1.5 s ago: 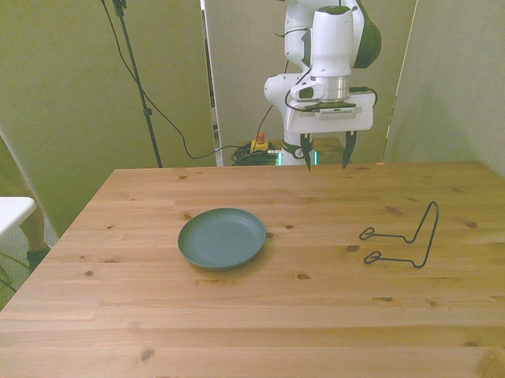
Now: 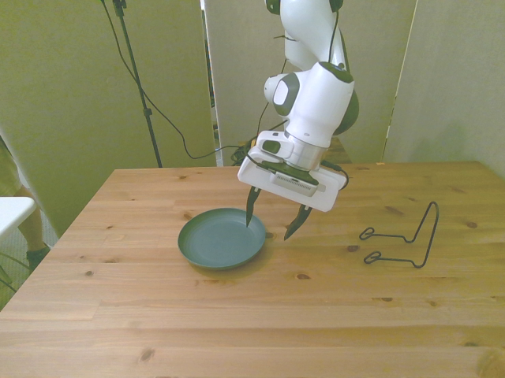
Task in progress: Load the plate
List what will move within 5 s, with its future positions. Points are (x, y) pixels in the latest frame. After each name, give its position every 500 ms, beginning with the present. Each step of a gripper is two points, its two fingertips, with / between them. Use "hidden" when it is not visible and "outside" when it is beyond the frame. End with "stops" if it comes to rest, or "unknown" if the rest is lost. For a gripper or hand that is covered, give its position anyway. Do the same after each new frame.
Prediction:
green plate: (222, 239) (222, 239) (222, 239) (222, 239) (222, 239) (220, 238) (236, 231) (298, 204) (360, 177) (385, 184) (411, 191)
robot gripper: (247, 227)/(284, 240) (247, 232)/(283, 246) (244, 234)/(279, 250) (238, 233)/(271, 250) (243, 239)/(263, 248) (252, 243)/(260, 246) (273, 234)/(275, 235) (334, 191)/(336, 191) (395, 148)/(398, 146) (417, 152)/(420, 150) (440, 155)/(442, 153)

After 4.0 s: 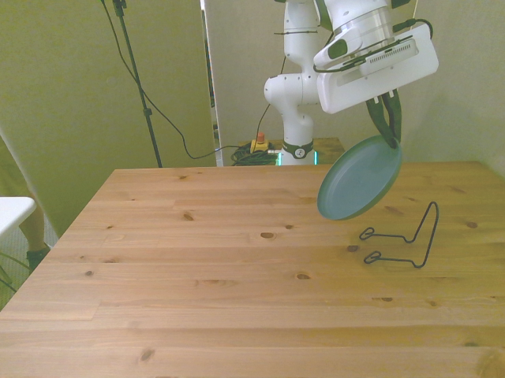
green plate: (360, 177) (385, 184) (411, 191) (429, 198) (417, 202) (409, 208) (407, 210) (410, 212) (410, 215) stops
robot gripper: (395, 148)/(398, 146) (417, 152)/(420, 150) (440, 155)/(442, 153) (455, 159)/(457, 157) (442, 164)/(444, 161) (433, 169)/(435, 167) (432, 173)/(434, 170) (436, 175)/(438, 172) (435, 178)/(438, 174) (431, 180)/(442, 169) (426, 180)/(450, 160)

